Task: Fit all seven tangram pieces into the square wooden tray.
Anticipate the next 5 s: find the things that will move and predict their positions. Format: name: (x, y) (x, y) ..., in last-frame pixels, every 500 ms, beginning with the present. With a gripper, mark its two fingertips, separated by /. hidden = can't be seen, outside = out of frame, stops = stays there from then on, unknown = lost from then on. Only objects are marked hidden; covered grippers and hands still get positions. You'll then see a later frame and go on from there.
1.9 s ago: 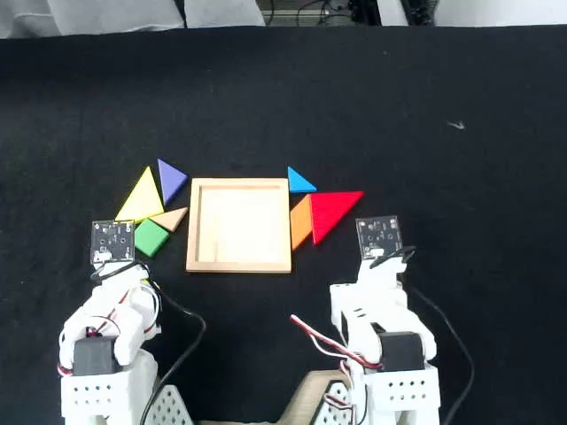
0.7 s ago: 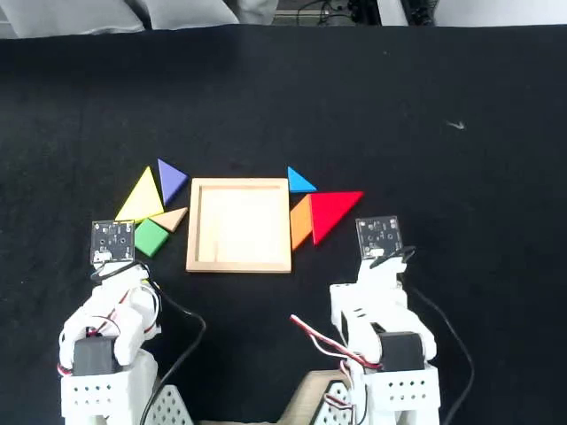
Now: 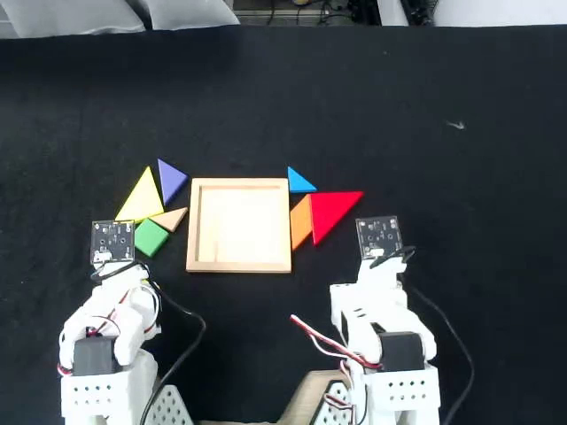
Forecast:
left gripper: (120, 266)/(129, 267) (120, 266)/(129, 267) (120, 266)/(129, 267) (120, 266)/(129, 267) (120, 244)/(130, 243) (119, 233)/(130, 233) (106, 237)/(116, 237) (98, 238)/(107, 237) (97, 238)/(106, 237) (100, 237)/(110, 237) (101, 237)/(116, 236)
right gripper: (348, 282)/(359, 281) (348, 282)/(359, 281) (348, 282)/(359, 281) (348, 282)/(359, 281) (348, 282)/(359, 281) (348, 282)/(359, 281) (348, 282)/(359, 281) (348, 282)/(359, 281) (348, 282)/(359, 281) (344, 242)/(354, 242) (342, 226)/(358, 223)

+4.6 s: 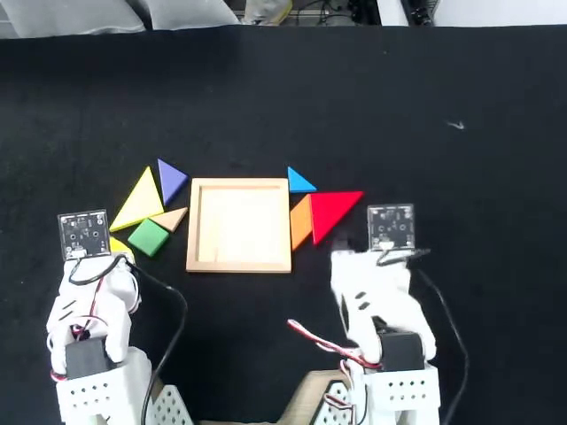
red triangle: (330, 211) (330, 211) (330, 211) (330, 211) (330, 211) (330, 211) (330, 211) (330, 211) (331, 238) (331, 249) (331, 249)
left gripper: (101, 237)/(111, 236) (101, 237)/(117, 236) (101, 237)/(124, 235) (101, 237)/(130, 235) stops
right gripper: (343, 232)/(353, 232) (342, 225)/(359, 221) (342, 217)/(365, 210) (341, 210)/(371, 199) (361, 195)/(395, 186) (363, 172)/(397, 162) (359, 175)/(392, 165) (356, 197)/(387, 189) (358, 228)/(382, 207) (357, 251)/(380, 228) (334, 259)/(351, 230)

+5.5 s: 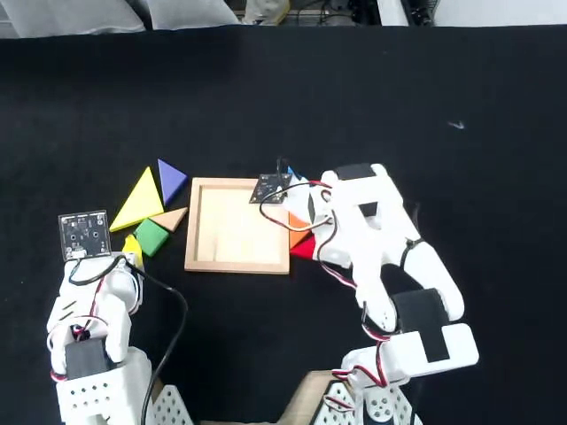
red triangle: (331, 249) (331, 249) (331, 248) (329, 246) (330, 248) (318, 249) (297, 248) (272, 248) (247, 247) (237, 246) (237, 247)
right gripper: (331, 260)/(347, 230) (328, 262)/(343, 230) (326, 261)/(339, 228) (328, 259)/(338, 225) (328, 261)/(336, 225) (315, 262)/(323, 225) (295, 261)/(302, 224) (270, 261)/(277, 225) (245, 259)/(252, 224) (235, 259)/(242, 223) (235, 259)/(242, 222)

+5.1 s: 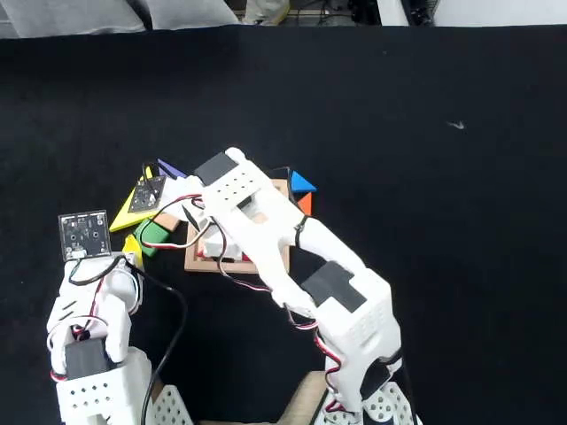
right gripper: (235, 259)/(242, 222) (239, 246)/(250, 213) (244, 234)/(258, 204) (253, 221)/(270, 195) (268, 210)/(289, 188) (284, 200)/(307, 180) (295, 198)/(320, 182) (300, 210)/(327, 199) (298, 214)/(325, 204) (293, 216)/(321, 206) (293, 216)/(321, 206)

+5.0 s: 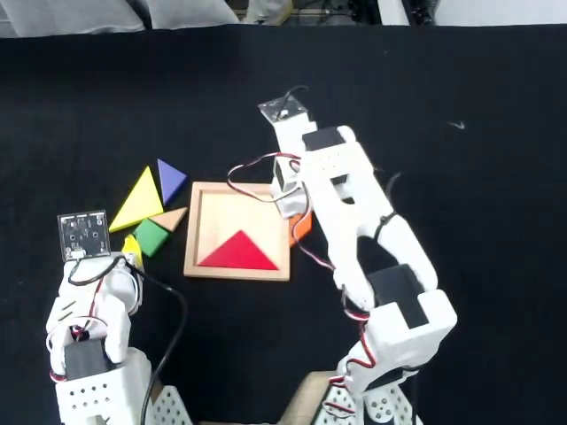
orange parallelogram: (300, 220) (300, 220) (300, 220) (300, 220) (300, 220) (300, 220) (300, 220) (300, 219) (303, 219) (316, 217) (321, 214)
right gripper: (293, 216)/(321, 206) (293, 216)/(321, 206) (292, 220)/(320, 210) (292, 220)/(320, 211) (292, 222)/(320, 212) (292, 222)/(320, 212) (293, 222)/(320, 212) (289, 222)/(316, 212) (293, 221)/(318, 211) (307, 219)/(330, 209) (311, 219)/(334, 207)

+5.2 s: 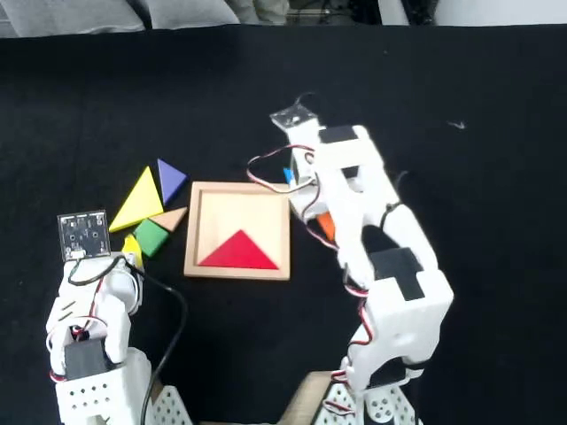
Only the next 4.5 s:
orange parallelogram: (322, 213) (323, 213) (323, 212) (322, 212) (322, 211) (322, 207) (305, 209) (290, 218) (282, 227) (275, 236)
right gripper: (313, 219)/(336, 205) (313, 219)/(336, 204) (314, 219)/(334, 204) (313, 219)/(332, 205) (314, 217)/(331, 205) (314, 213)/(330, 201) (297, 215)/(314, 203) (281, 223)/(299, 212) (273, 232)/(291, 221) (266, 241)/(283, 230)

